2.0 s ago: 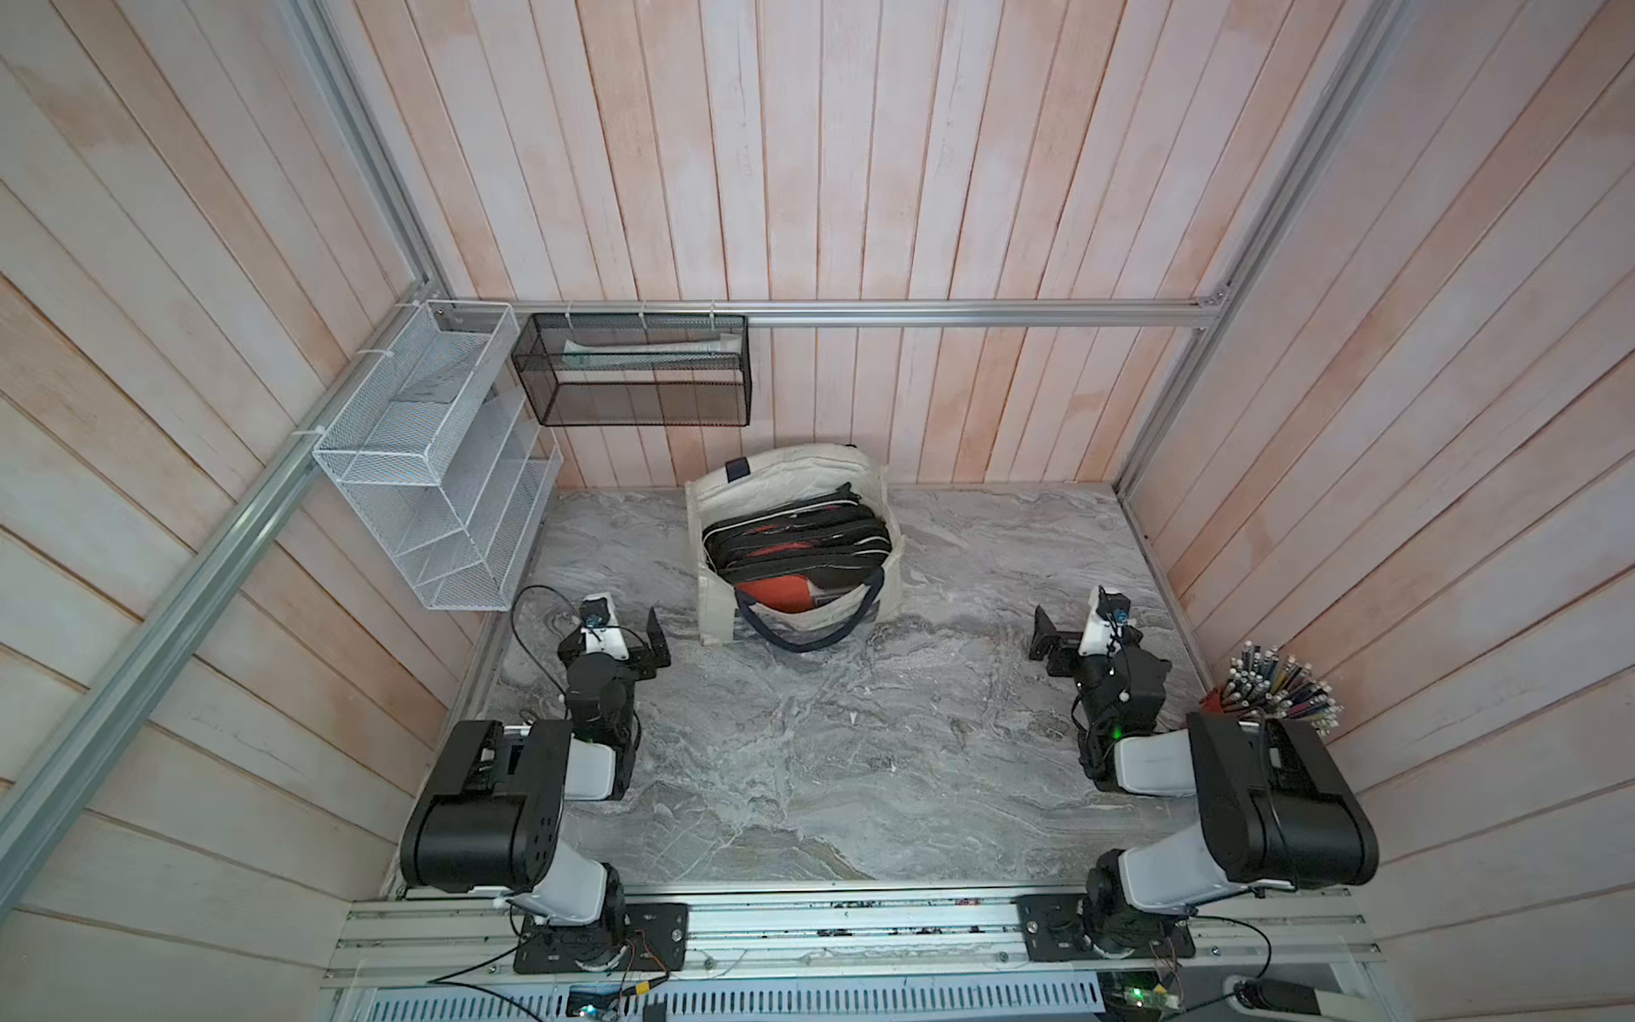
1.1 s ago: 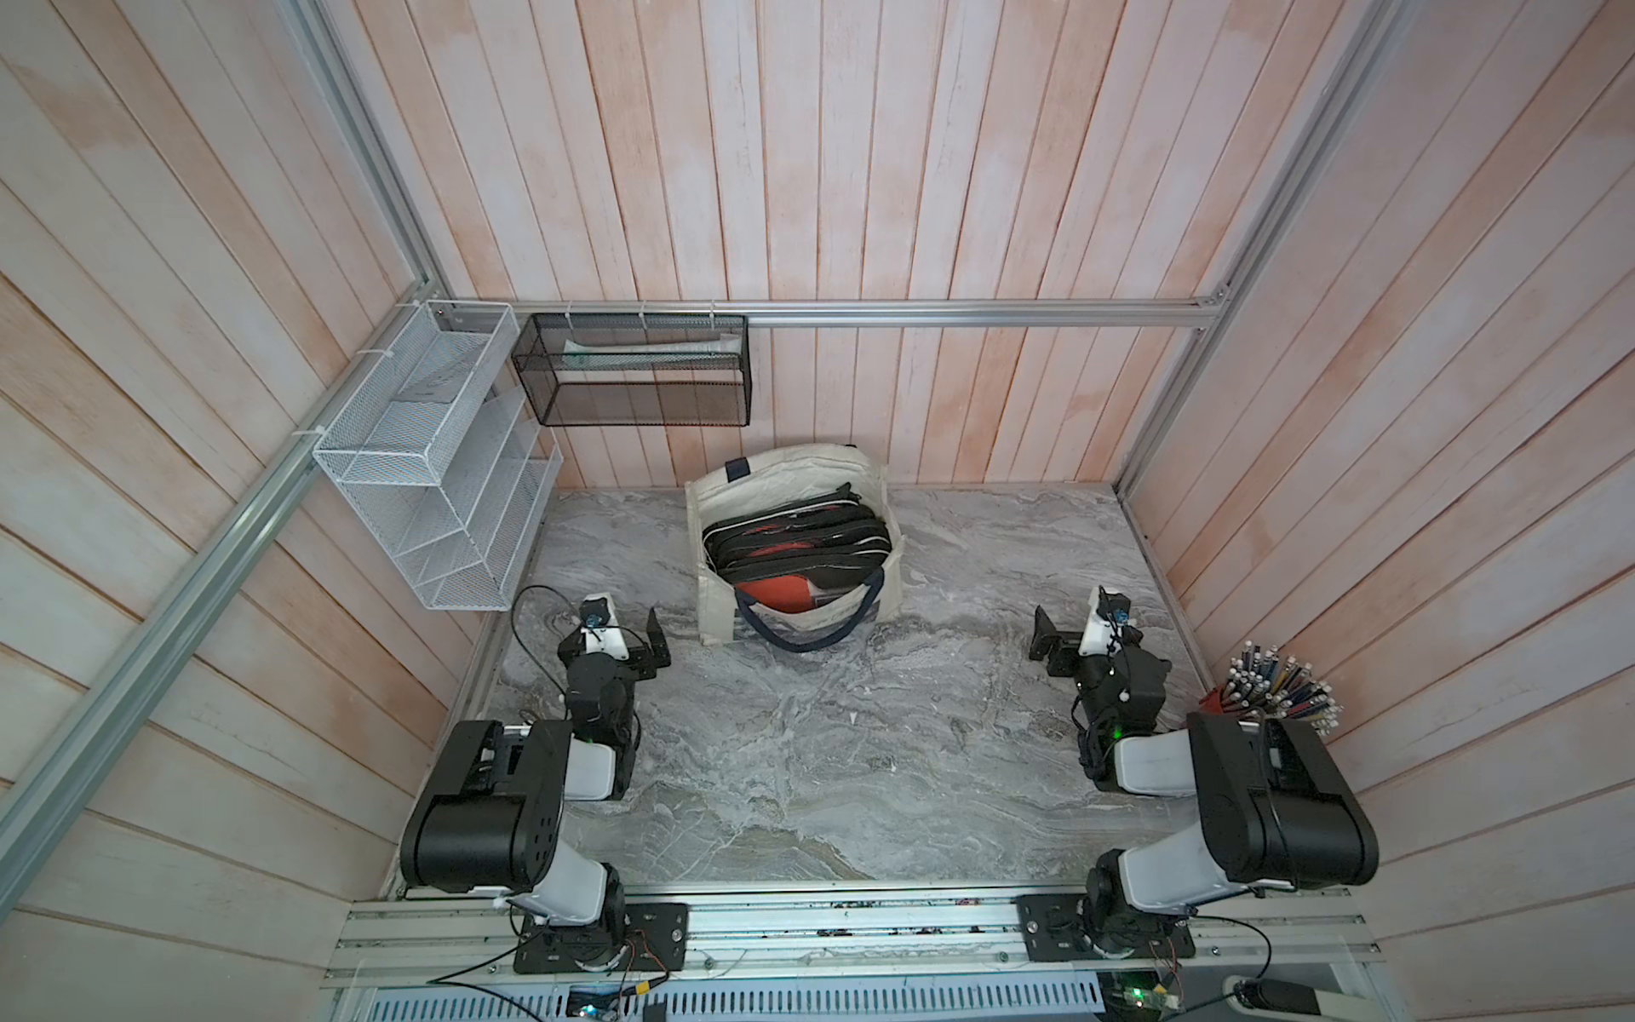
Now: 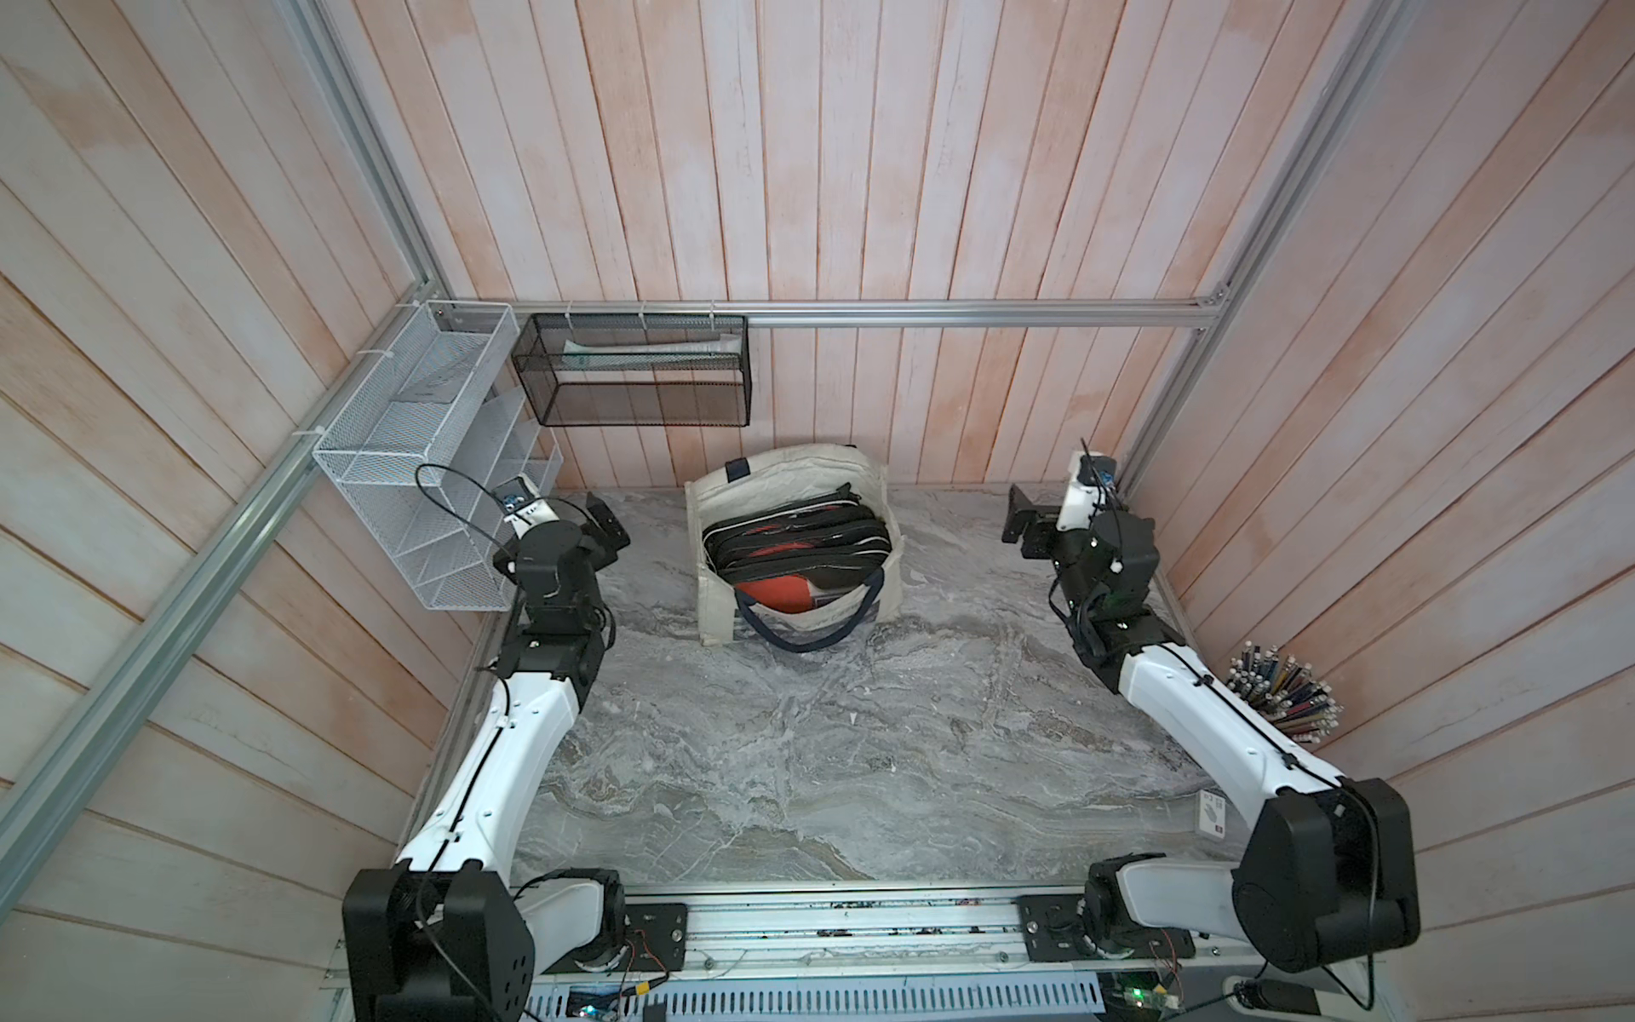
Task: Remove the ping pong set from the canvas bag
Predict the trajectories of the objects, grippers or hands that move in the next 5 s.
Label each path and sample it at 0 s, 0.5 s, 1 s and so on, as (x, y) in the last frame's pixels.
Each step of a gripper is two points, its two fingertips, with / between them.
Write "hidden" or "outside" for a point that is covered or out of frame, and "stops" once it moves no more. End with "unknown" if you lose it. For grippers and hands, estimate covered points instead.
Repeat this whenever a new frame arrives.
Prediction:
black case with red paddles: (794, 577) (794, 577) (794, 577) (792, 582) (782, 583) (778, 569) (779, 553) (816, 481) (987, 368) (1061, 456) (1055, 512)
left gripper: (559, 501)/(593, 491) (691, 522)/(703, 517) (707, 557)/(710, 547) (705, 579)/(708, 568) stops
right gripper: (1012, 485)/(1058, 488) (846, 541)/(873, 522) (792, 570)/(811, 548) (775, 579)/(791, 559) (779, 582)/(789, 564) (777, 560)/(786, 548) (788, 536)/(795, 525) (843, 474)/(850, 464) (1020, 386)/(1028, 379) (1092, 455)/(1099, 449) (1089, 497)/(1097, 492)

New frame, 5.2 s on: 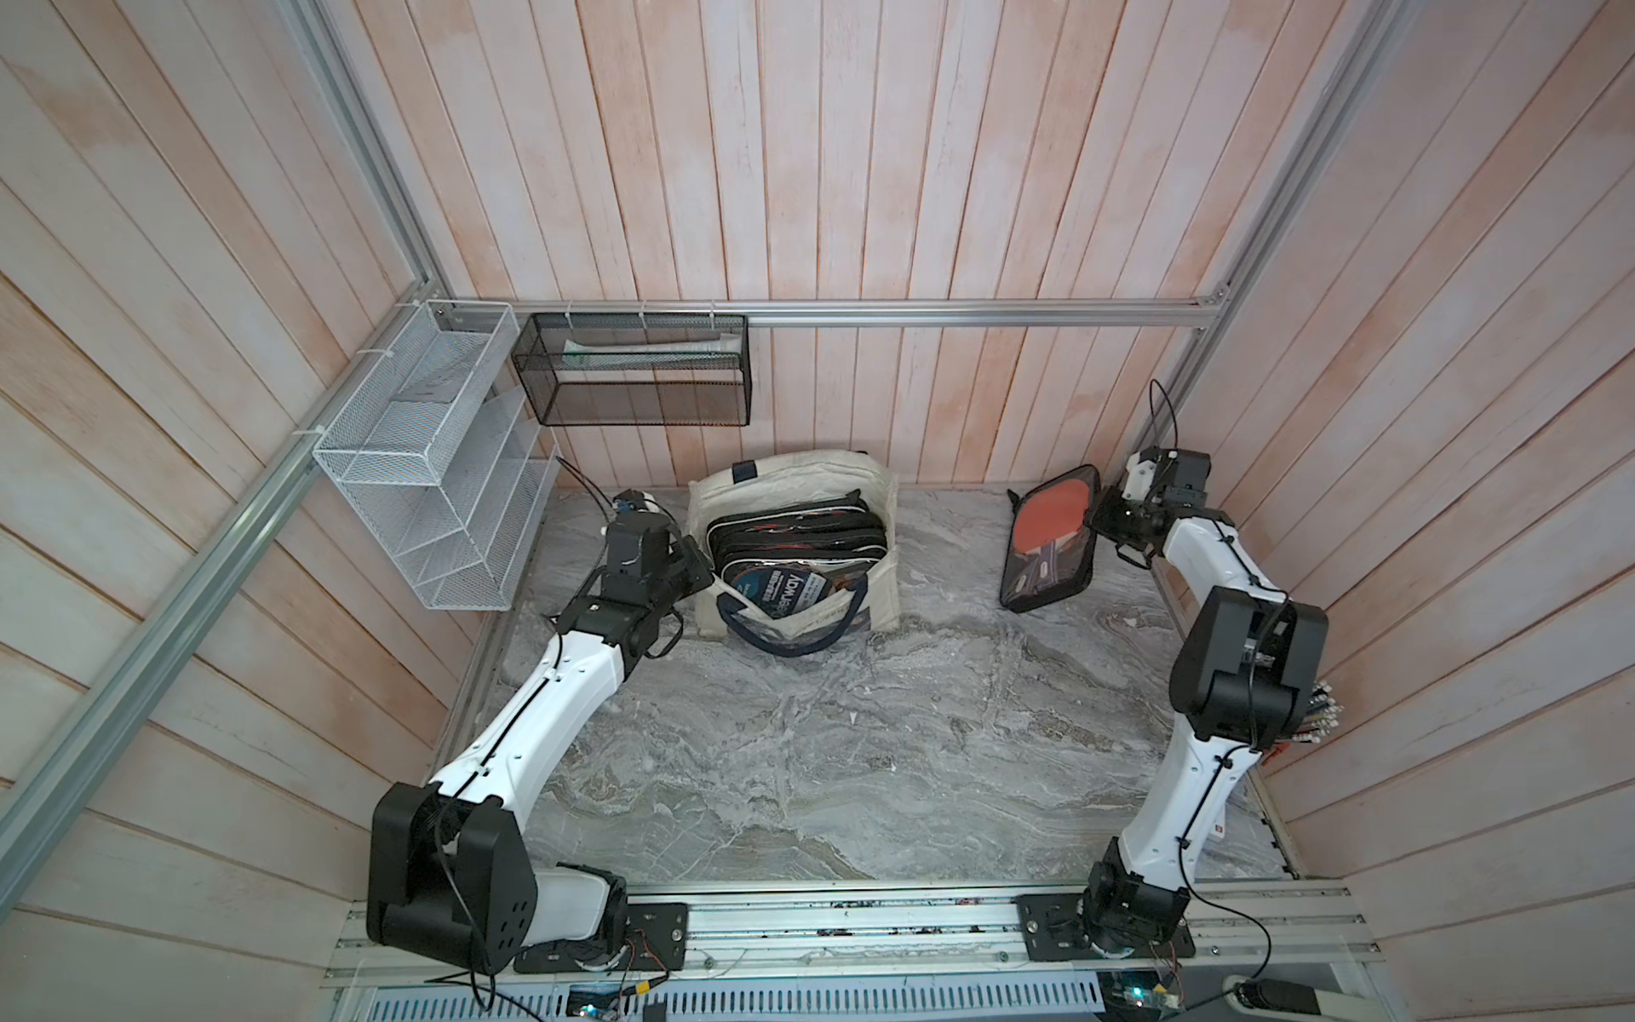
blue ping pong set with orange balls: (797, 580) (797, 580) (797, 580) (797, 580) (797, 580) (797, 580) (796, 580) (793, 580) (791, 579) (789, 577) (799, 535)
right gripper: (1086, 516)/(1093, 511) (1072, 522)/(1082, 505) (976, 491)/(993, 484) (853, 472)/(874, 489) (815, 529)/(830, 518) (794, 559)/(808, 539) (789, 563)/(803, 546) (787, 559)/(799, 545) (787, 555)/(796, 543) (787, 552)/(794, 542) (807, 509)/(814, 499)

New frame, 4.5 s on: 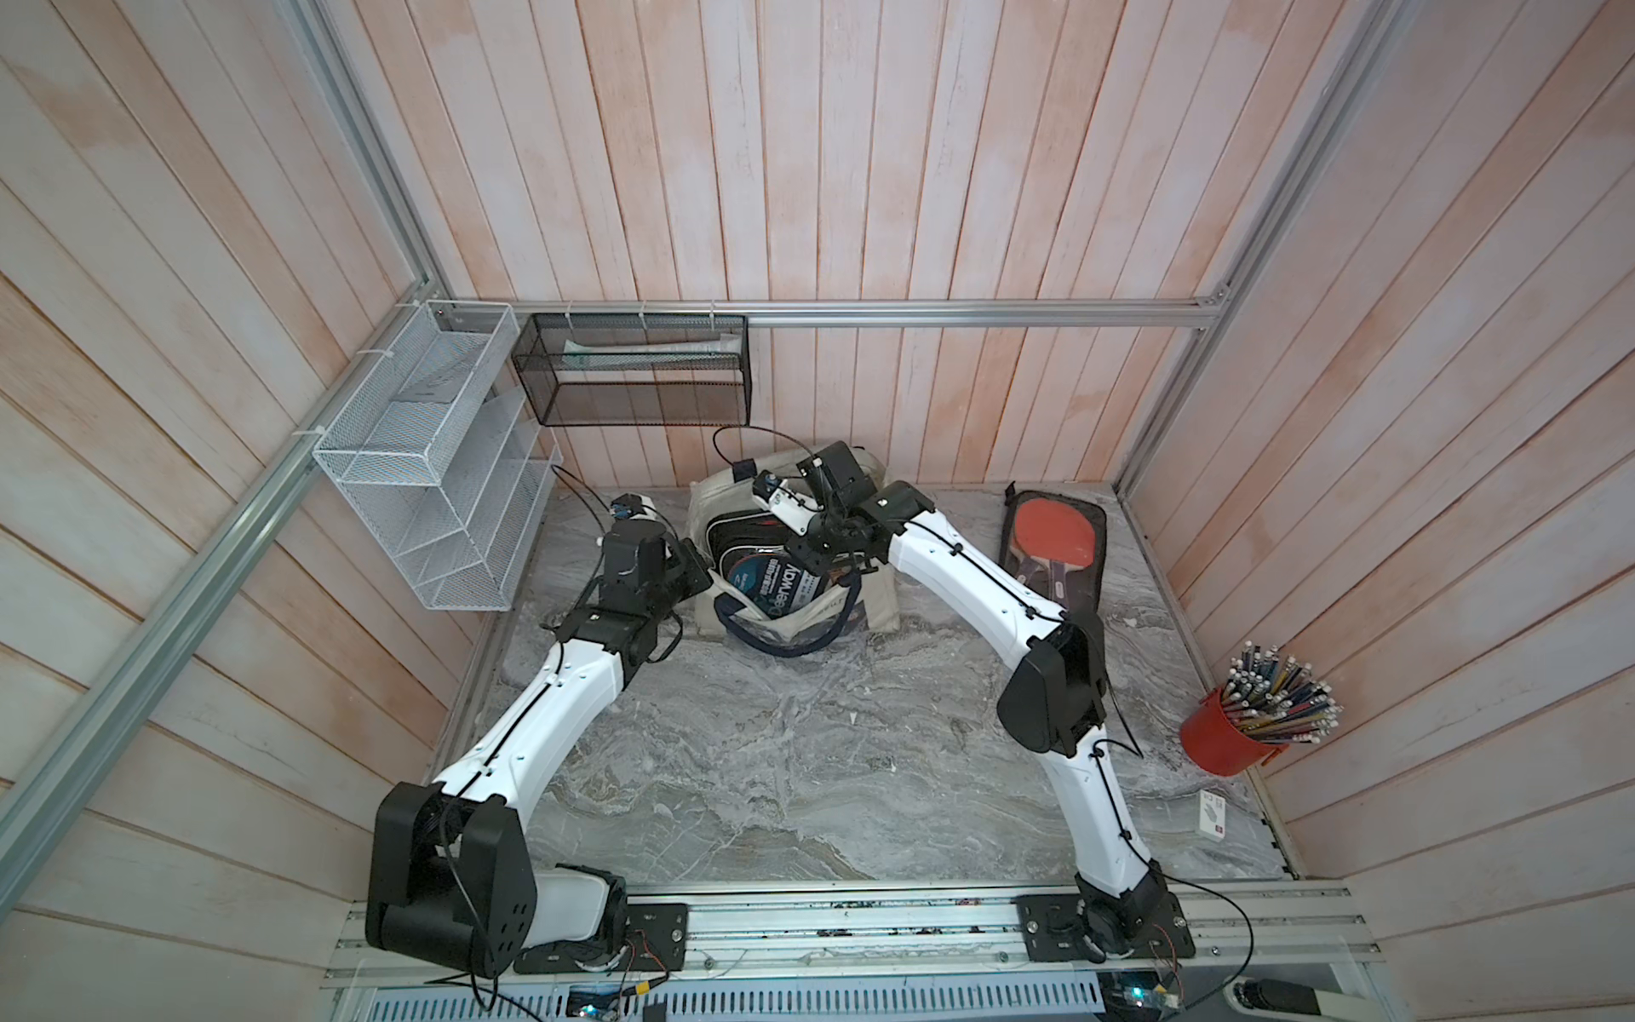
blue ping pong set with orange balls: (789, 577) (799, 535) (814, 485) (914, 423) (978, 440) (979, 471) (967, 500) (957, 525) (951, 534) (946, 542) (943, 547)
right gripper: (787, 552)/(794, 542) (807, 509)/(814, 499) (833, 461)/(840, 451) (919, 400)/(928, 392) (980, 411)/(991, 405) (988, 441)/(998, 435) (984, 471)/(994, 464) (979, 497)/(989, 488) (970, 503)/(979, 487) (961, 510)/(969, 486) (901, 485)/(918, 484)

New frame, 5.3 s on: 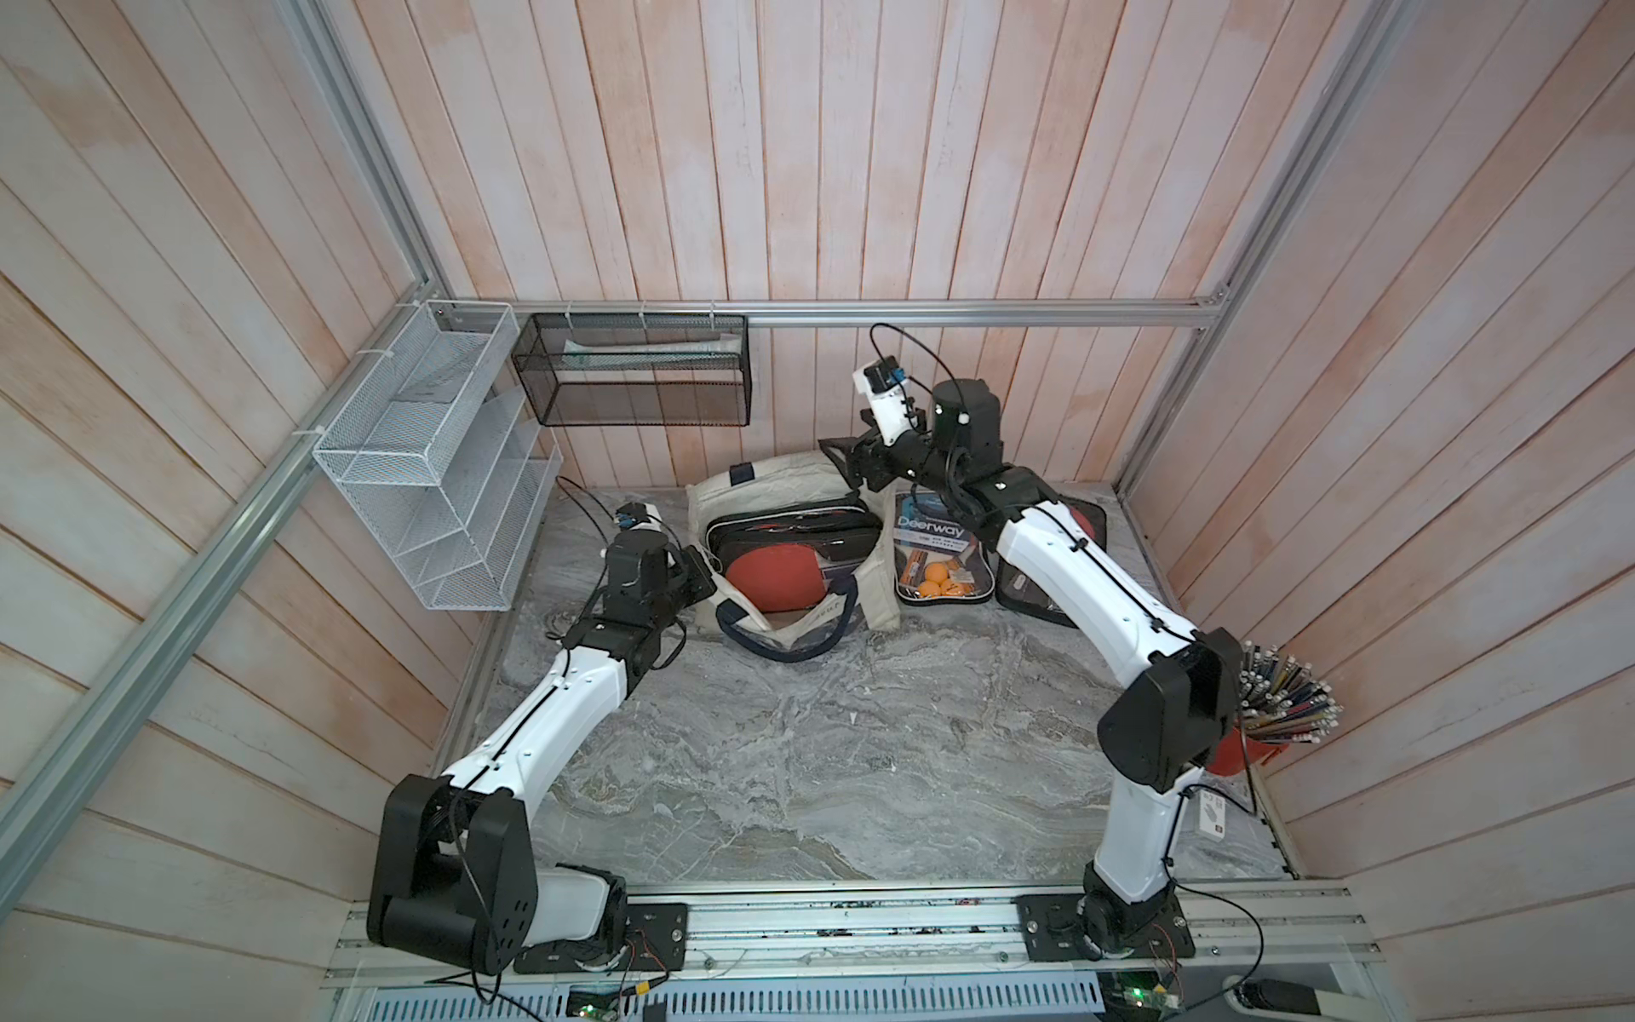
black case with red paddles: (792, 570) (792, 570) (792, 570) (792, 570) (790, 570) (786, 545) (799, 471) (882, 410) (983, 490) (1050, 630) (1040, 683)
right gripper: (820, 442)/(851, 483) (789, 537)/(805, 516) (784, 544)/(800, 524) (784, 551)/(798, 534) (783, 552)/(792, 540) (787, 529)/(795, 519) (812, 468)/(820, 458) (903, 430)/(913, 422) (1000, 511)/(1010, 503) (1049, 623)/(1060, 616) (1052, 669)/(1060, 660)

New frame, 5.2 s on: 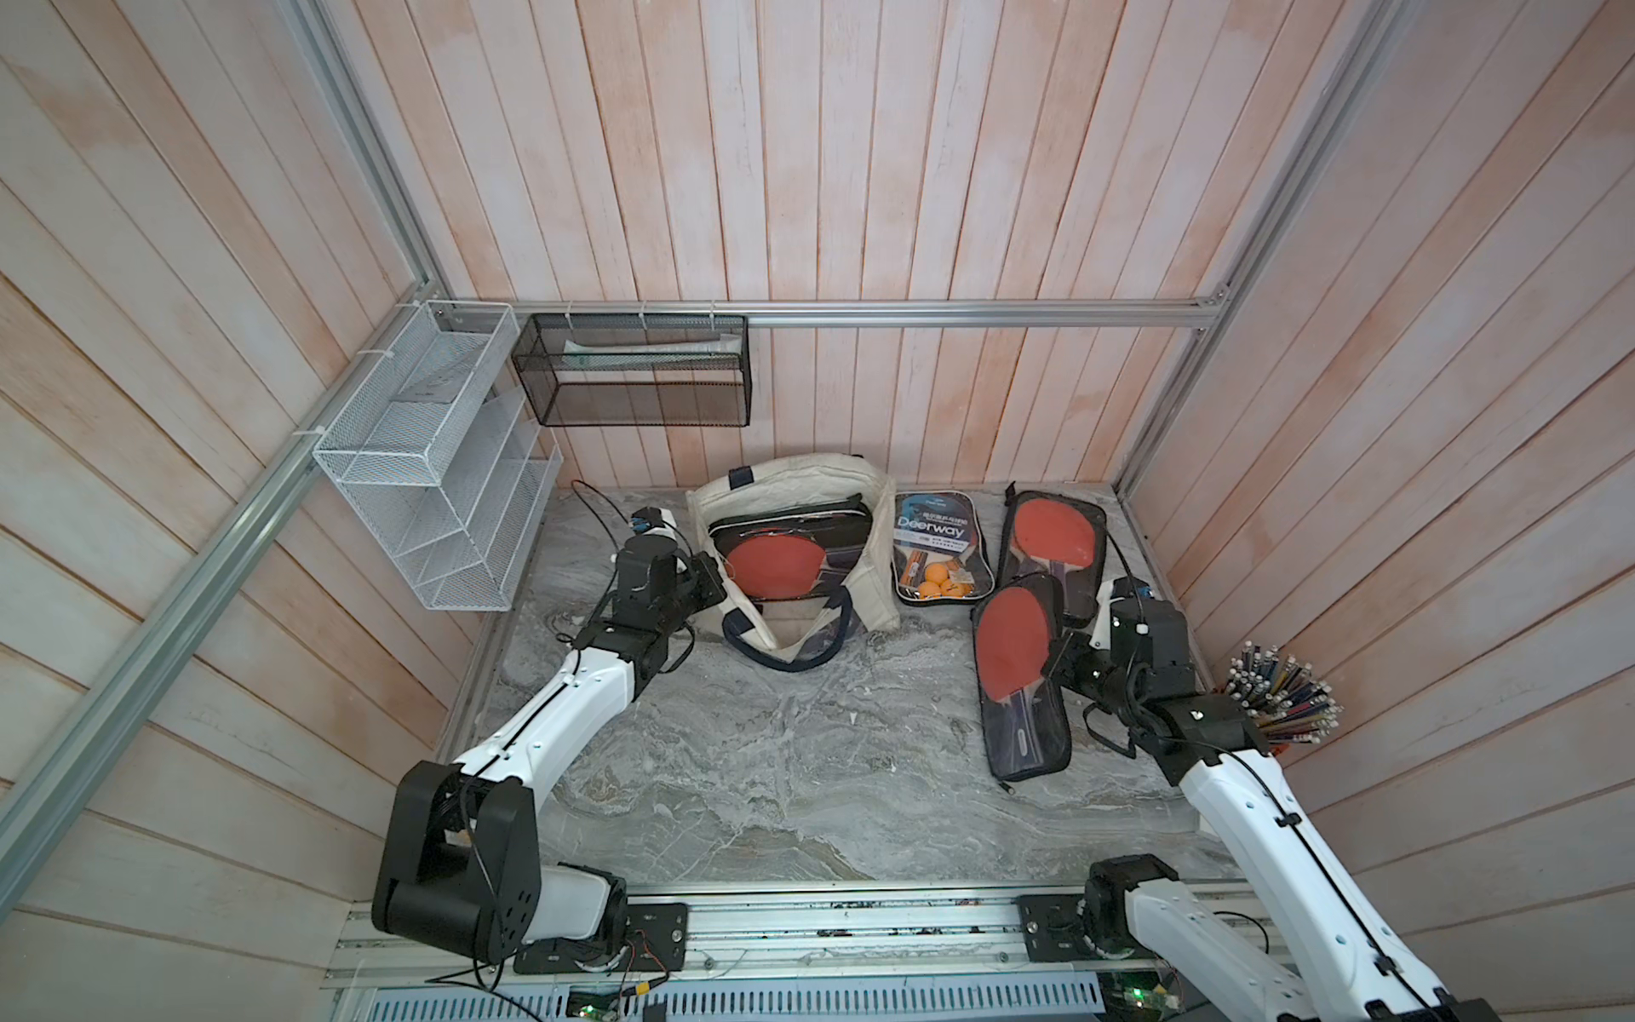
black case with red paddles: (1022, 677) (1047, 698) (1051, 701) stops
right gripper: (1047, 669)/(1055, 659) (1081, 682)/(1093, 664) (1001, 634)/(1015, 616) (921, 587)/(937, 567) (841, 539)/(858, 519) (777, 539)/(794, 519) (769, 547)/(784, 529) (770, 548)/(782, 534) (772, 549)/(779, 539) (773, 527)/(783, 516) (773, 501)/(788, 488)

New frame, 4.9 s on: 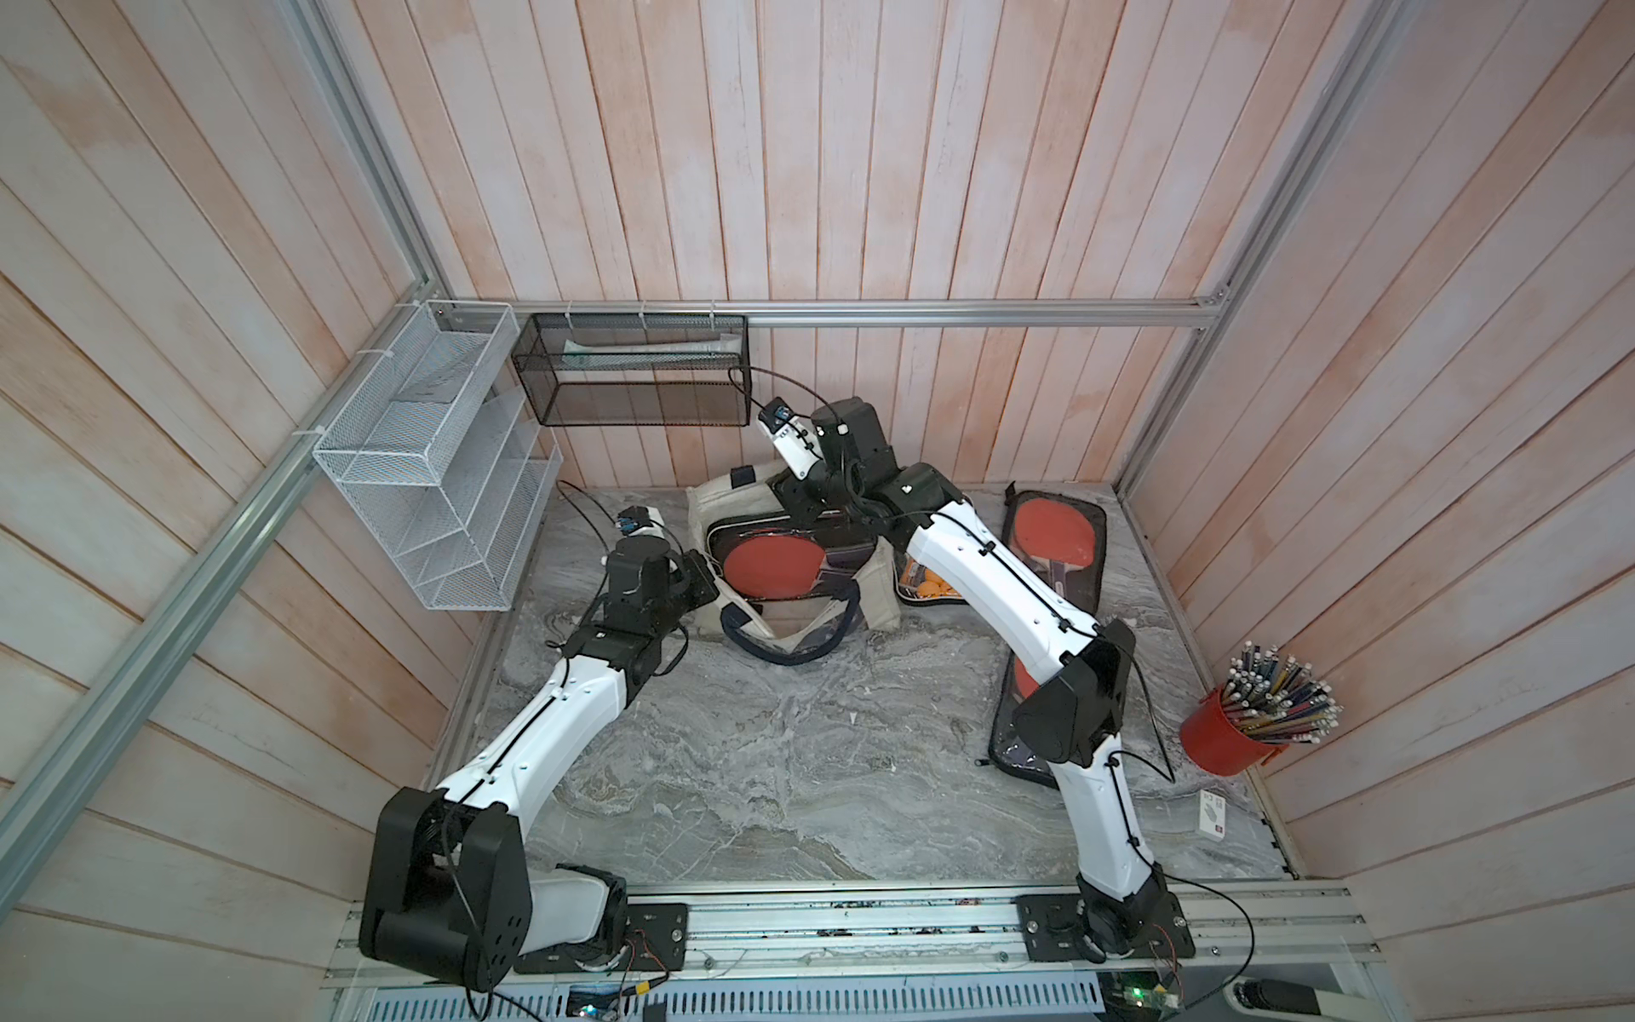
black case with red paddles: (792, 560) (792, 560) (792, 560) (792, 560) (792, 557) (789, 520) (825, 417) (958, 426) (1023, 537) (996, 656) (955, 685)
right gripper: (774, 496)/(789, 483) (764, 537)/(782, 519) (762, 552)/(780, 534) (772, 547)/(784, 534) (775, 545)/(782, 534) (785, 508)/(793, 498) (838, 427)/(846, 417) (977, 449)/(987, 442) (1020, 558)/(1030, 550) (984, 646)/(994, 639) (989, 669)/(999, 659)

